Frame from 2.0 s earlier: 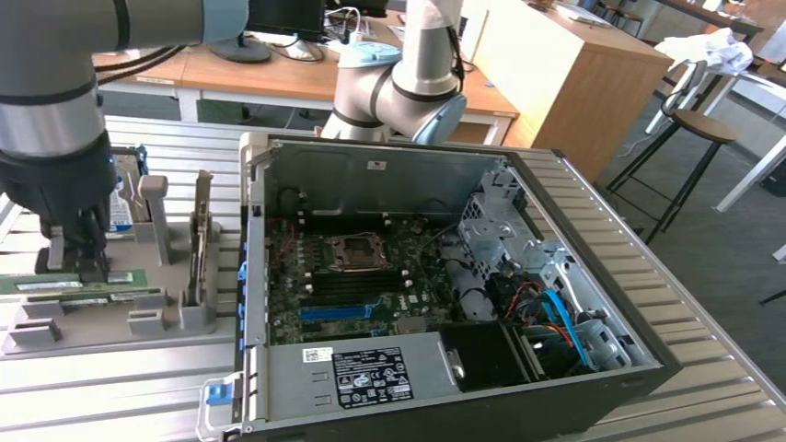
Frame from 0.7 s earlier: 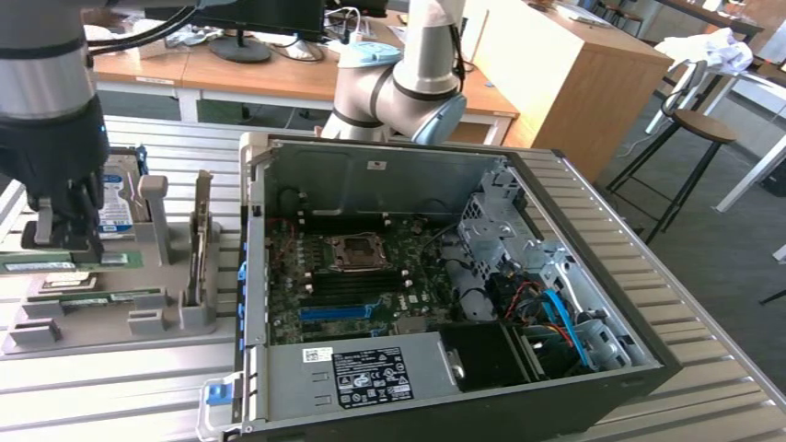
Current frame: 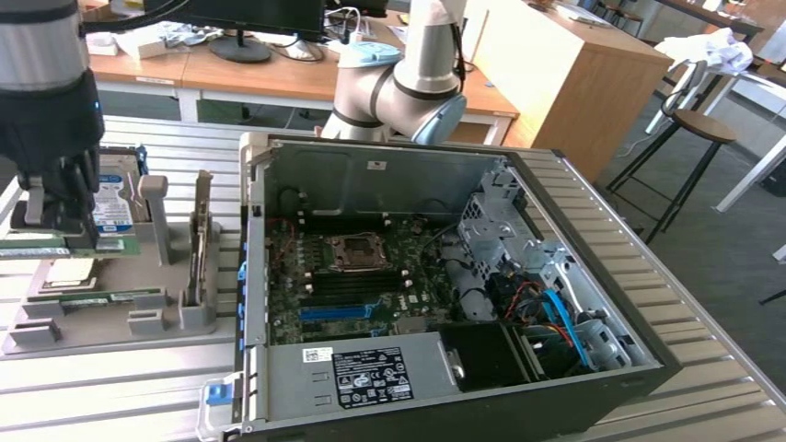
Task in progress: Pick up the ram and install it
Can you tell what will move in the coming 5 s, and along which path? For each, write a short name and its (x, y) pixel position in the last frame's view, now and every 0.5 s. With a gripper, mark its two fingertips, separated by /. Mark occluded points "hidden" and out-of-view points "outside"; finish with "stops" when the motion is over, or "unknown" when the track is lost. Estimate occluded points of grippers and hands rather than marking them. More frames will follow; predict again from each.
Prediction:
green RAM stick: (54, 249) (50, 240) (46, 232) (43, 223) (39, 215) (35, 206) (31, 197) (28, 188) (25, 184) stops
gripper: (84, 244)/(84, 245) (81, 234)/(80, 235) (77, 224)/(77, 225) (74, 215)/(73, 216) (70, 206)/(70, 207) (67, 197)/(67, 198) (64, 189)/(64, 190) (62, 182)/(61, 183) stops

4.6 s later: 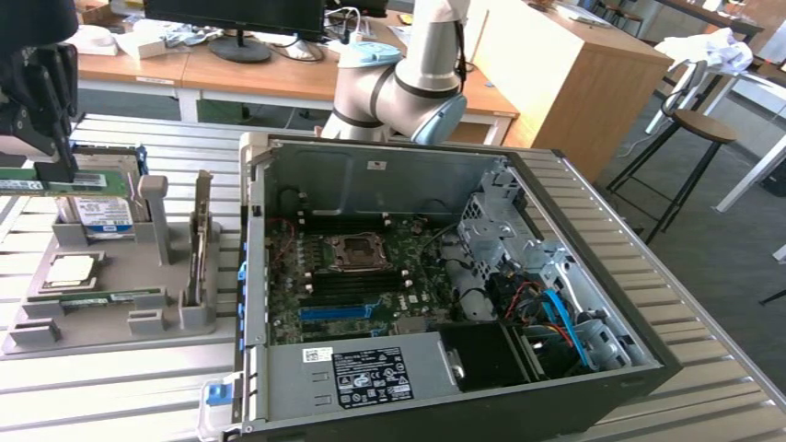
green RAM stick: (25, 182) (29, 182) (36, 182) (48, 182) (60, 183) (79, 183) (93, 183) (108, 183) (123, 184) (139, 185) (155, 185)
gripper: (59, 176)/(59, 177) (63, 176)/(62, 177) (72, 176)/(72, 177) (83, 177)/(83, 178) (97, 177)/(97, 178) (113, 178)/(113, 179) (128, 178)/(128, 179) (141, 179)/(140, 180) (155, 179)/(155, 180) (171, 180)/(171, 181) (185, 180)/(185, 181)

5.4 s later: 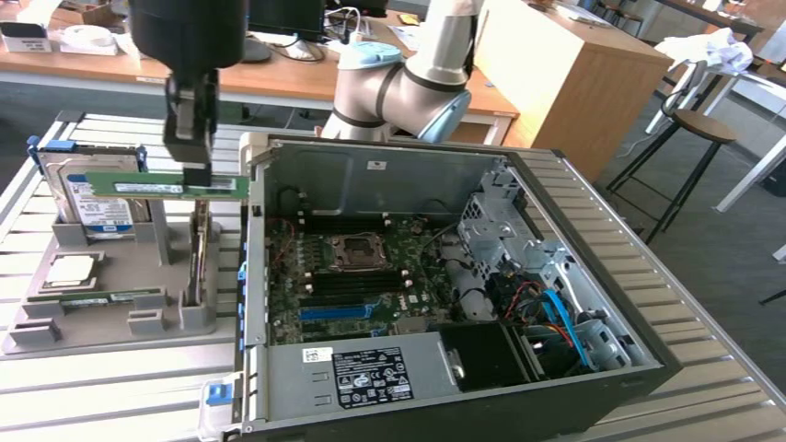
green RAM stick: (168, 185) (184, 187) (200, 187) (216, 187) (232, 188) (249, 188) (266, 188) (284, 189) (300, 189) (314, 190) (329, 190)
gripper: (197, 181)/(197, 182) (212, 181)/(212, 182) (227, 182)/(227, 183) (242, 182)/(242, 183) (258, 183)/(258, 184) (274, 183)/(274, 184) (291, 184)/(291, 185) (307, 184)/(308, 185) (323, 185)/(324, 186) (338, 186)/(339, 186) (353, 186)/(353, 187)

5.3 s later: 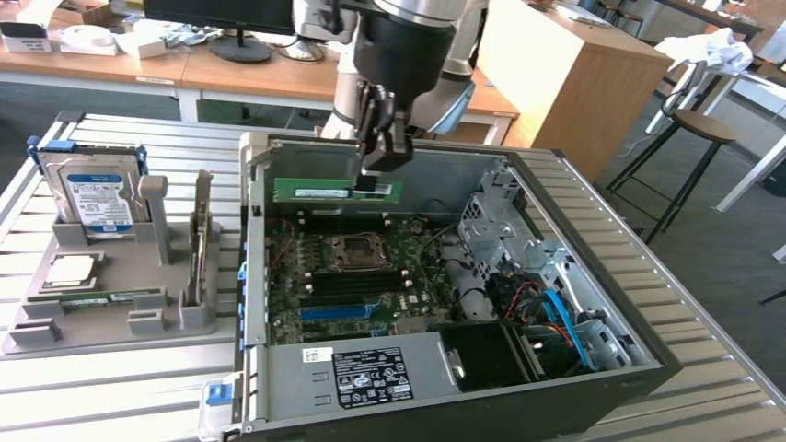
green RAM stick: (338, 190) (348, 191) (359, 191) (369, 192) (376, 192) (383, 192) (390, 193) (396, 193) stops
gripper: (361, 186)/(361, 187) (372, 187)/(372, 188) (382, 187)/(382, 188) (392, 188)/(392, 188) (401, 188)/(401, 189) (410, 188)/(410, 189) (417, 189)/(417, 189) stops

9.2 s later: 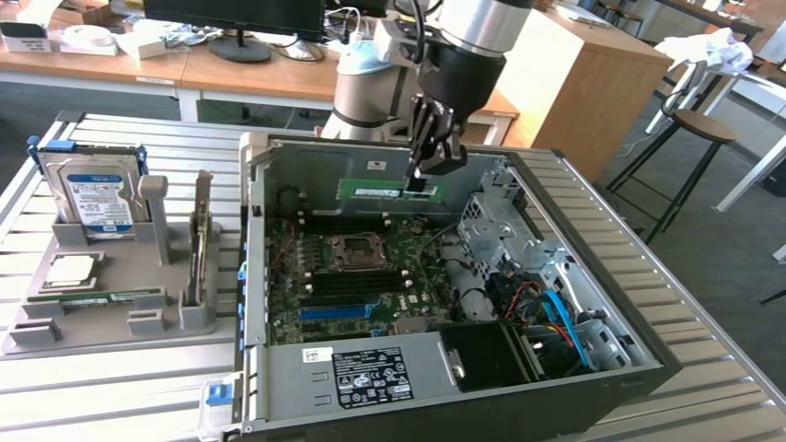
green RAM stick: (389, 190) (388, 196) (388, 202) (386, 207) (384, 213) (383, 217) (382, 220) stops
gripper: (411, 187)/(411, 188) (409, 193)/(409, 194) (407, 199)/(407, 200) (405, 204)/(405, 205) (403, 210)/(403, 210) (401, 214)/(402, 215) (400, 217)/(400, 218) stops

